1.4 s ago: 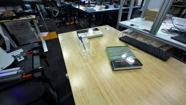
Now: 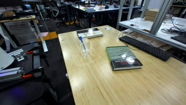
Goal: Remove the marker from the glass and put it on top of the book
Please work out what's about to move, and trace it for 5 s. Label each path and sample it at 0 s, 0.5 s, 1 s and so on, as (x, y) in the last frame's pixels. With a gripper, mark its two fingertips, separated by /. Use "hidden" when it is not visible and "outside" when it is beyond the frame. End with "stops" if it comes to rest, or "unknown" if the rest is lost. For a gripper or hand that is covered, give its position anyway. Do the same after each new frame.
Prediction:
black robot gripper: outside outside outside outside outside (75, 25)/(84, 23) (75, 27)/(84, 25) (76, 28)/(85, 25) (76, 35)/(84, 31) (75, 38)/(83, 33) (75, 41)/(83, 35)

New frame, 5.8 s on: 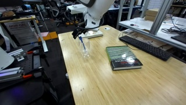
blue marker: (83, 45) (83, 45) (83, 45) (83, 45) (85, 44) (86, 43) (86, 43) (86, 44) (86, 44) (89, 43) (91, 37)
clear glass: (85, 48) (85, 48) (85, 48) (85, 48) (84, 48) (85, 49) (86, 49) (86, 49) (87, 49) (90, 48) (90, 48)
black robot gripper: (75, 38)/(82, 33) (76, 40)/(83, 34) (78, 40)/(83, 36) (80, 40)/(82, 37) (82, 40)/(83, 38) (83, 39)/(85, 38) (84, 39)/(85, 38) (84, 39)/(85, 38) (84, 39)/(86, 38) (85, 39)/(87, 37) (86, 30)/(88, 29)

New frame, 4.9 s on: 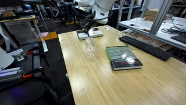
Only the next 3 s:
blue marker: (90, 39) (93, 23) (106, 32) (116, 42) (117, 49) (119, 53) (121, 56)
black robot gripper: (86, 32)/(87, 31) (87, 17)/(89, 16) (100, 24)/(102, 24) (109, 37)/(111, 35) (110, 44)/(113, 43) (110, 48)/(114, 46) (110, 50)/(115, 48)

